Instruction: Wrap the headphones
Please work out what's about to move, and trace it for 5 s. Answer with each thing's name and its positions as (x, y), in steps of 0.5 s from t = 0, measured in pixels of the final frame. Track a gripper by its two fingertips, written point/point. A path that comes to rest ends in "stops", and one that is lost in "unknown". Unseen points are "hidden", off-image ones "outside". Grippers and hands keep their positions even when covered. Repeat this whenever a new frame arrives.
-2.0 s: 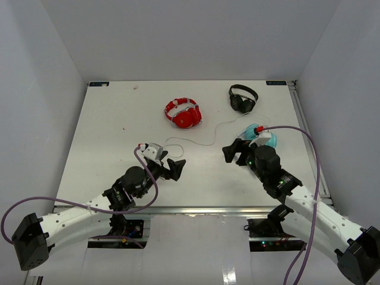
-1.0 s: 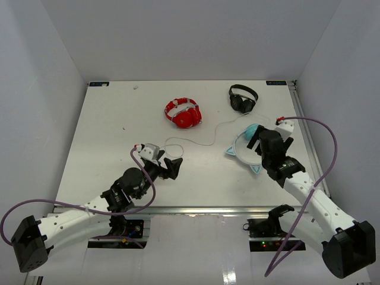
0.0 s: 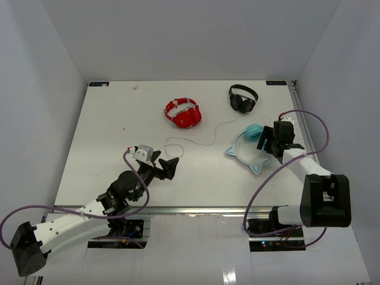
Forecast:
teal cat-ear headphones: (251, 148) (236, 149) (214, 155) (198, 159) (196, 161) (196, 162) (196, 162) (189, 158) (180, 157) (174, 160) (170, 163)
robot's left gripper: (161, 151)/(178, 158) (160, 151)/(177, 157) (163, 156)/(178, 160) (167, 172)/(182, 167) (170, 174)/(183, 166) (172, 172)/(182, 165) (178, 169)/(180, 168) (166, 158)/(169, 157) (158, 150)/(161, 149) (146, 159)/(150, 158) (143, 155)/(146, 155)
robot's right gripper: (262, 145)/(278, 150) (257, 149)/(263, 151) (229, 159)/(235, 161) (211, 164)/(216, 166) (210, 165)/(215, 168) (210, 167)/(215, 169) (210, 167)/(216, 169) (200, 161)/(218, 163) (193, 159)/(210, 151) (190, 162)/(208, 152) (204, 146)/(220, 134)

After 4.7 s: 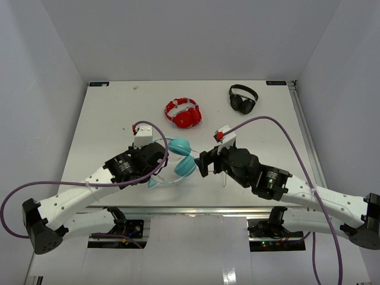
teal cat-ear headphones: (172, 162) (170, 163) (168, 164) (166, 165) (166, 161) (165, 158) (168, 161) (177, 174) (183, 189) (186, 192) (185, 183)
robot's left gripper: (143, 158)/(146, 158) (139, 156)/(143, 157) (140, 157)/(143, 158) (139, 157)/(142, 157) (141, 153)/(144, 153) (141, 148)/(144, 149) (146, 151)/(149, 152) (162, 160)/(164, 161) (174, 177)/(175, 178) (175, 177)/(177, 179) (170, 169)/(173, 170)
robot's right gripper: (195, 159)/(214, 147) (203, 153)/(215, 138) (202, 164)/(212, 147) (205, 170)/(212, 151) (199, 179)/(203, 164) (190, 178)/(193, 168) (186, 176)/(187, 171) (176, 169)/(176, 169) (171, 153)/(171, 153) (177, 142)/(177, 142) (193, 139)/(193, 139)

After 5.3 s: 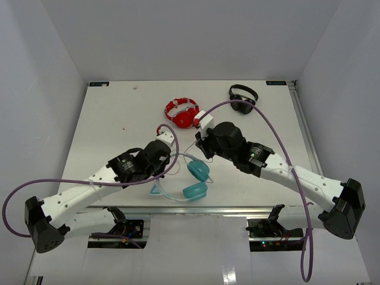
teal cat-ear headphones: (182, 177) (176, 169) (172, 161) (169, 152) (166, 148) (164, 145) (162, 140) (163, 138) (166, 135) stops
robot's left gripper: (160, 165)/(163, 167) (151, 160)/(155, 161) (141, 154)/(144, 154) (137, 151)/(141, 150) (134, 150)/(137, 149) (135, 151)/(138, 150) (136, 150)/(139, 149) (138, 151)/(141, 149) (141, 149)/(144, 147) stops
robot's right gripper: (196, 144)/(196, 144) (180, 160)/(180, 160) (172, 168)/(172, 166) (170, 170)/(170, 170) (172, 170)/(172, 170) (171, 164)/(171, 164) (173, 156)/(173, 156) (177, 153)/(177, 153) (180, 158)/(185, 154) (180, 161)/(189, 153) (177, 171)/(183, 161)

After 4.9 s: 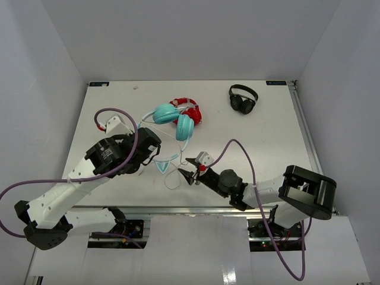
teal cat-ear headphones: (166, 136) (166, 136) (167, 139) (172, 149) (190, 172) (192, 175) (186, 173) (177, 171) (175, 161) (176, 151) (174, 143)
robot's left gripper: (142, 150)/(144, 148) (143, 150)/(146, 148) (143, 152)/(146, 150) (145, 152)/(147, 151) (173, 166)/(175, 167) (172, 164)/(175, 166) (165, 162)/(168, 164) (153, 160)/(156, 162) (148, 152)/(151, 152) (148, 145)/(152, 145) (145, 140)/(148, 140)
robot's right gripper: (178, 168)/(185, 159) (173, 173)/(179, 163) (171, 162)/(171, 162) (181, 153)/(181, 153) (190, 135)/(190, 135) (197, 124)/(197, 124) (193, 128)/(193, 128) (185, 138)/(185, 138) (178, 142)/(178, 142) (176, 147)/(176, 147) (175, 157)/(175, 156)

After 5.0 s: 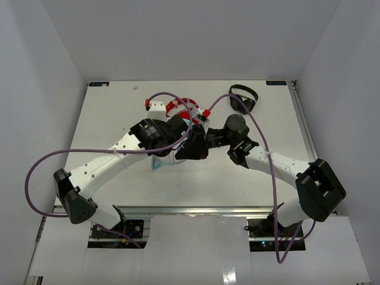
teal cat-ear headphones: (174, 143) (170, 139) (167, 137) (165, 127) (163, 123) (163, 123) (172, 137) (170, 133) (167, 132) (176, 141) (189, 157)
robot's left gripper: (145, 140)/(148, 140) (139, 136)/(142, 136) (136, 135)/(139, 134) (133, 129)/(136, 128) (130, 127)/(134, 126) (135, 128)/(138, 127) (149, 137)/(152, 136) (140, 135)/(143, 135) (131, 134)/(135, 133) (152, 139)/(155, 138) (166, 151)/(168, 152)
robot's right gripper: (175, 157)/(175, 156) (170, 166)/(170, 166) (165, 170)/(165, 170) (164, 181)/(163, 180) (166, 182)/(166, 182) (170, 175)/(170, 175) (175, 145)/(175, 145) (187, 138)/(187, 138) (189, 144)/(189, 144) (182, 144)/(182, 144) (184, 131)/(184, 131)

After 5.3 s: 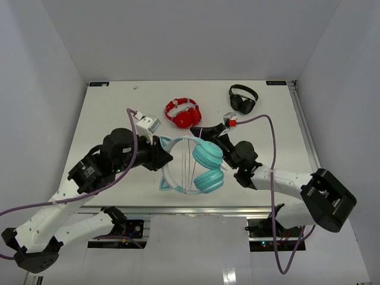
teal cat-ear headphones: (192, 164) (193, 169) (188, 168) (185, 163) (183, 158) (181, 152) (179, 146) (177, 142) (175, 139) stops
robot's left gripper: (171, 157)/(173, 158) (175, 161)/(177, 163) (167, 158)/(170, 160) (159, 156)/(162, 157) (157, 152)/(159, 153) (154, 147)/(157, 147) (150, 143)/(153, 143) (147, 140)/(150, 140) (144, 138)/(147, 137) (146, 138)/(149, 138) (143, 140)/(145, 139)
robot's right gripper: (192, 127)/(192, 127) (194, 127)/(194, 127) (190, 127)/(190, 127) (187, 133)/(187, 133) (181, 138)/(181, 138) (178, 140)/(178, 140) (173, 146)/(173, 145) (170, 144)/(170, 144) (168, 144)/(168, 144) (169, 151)/(169, 151) (164, 153)/(164, 153)

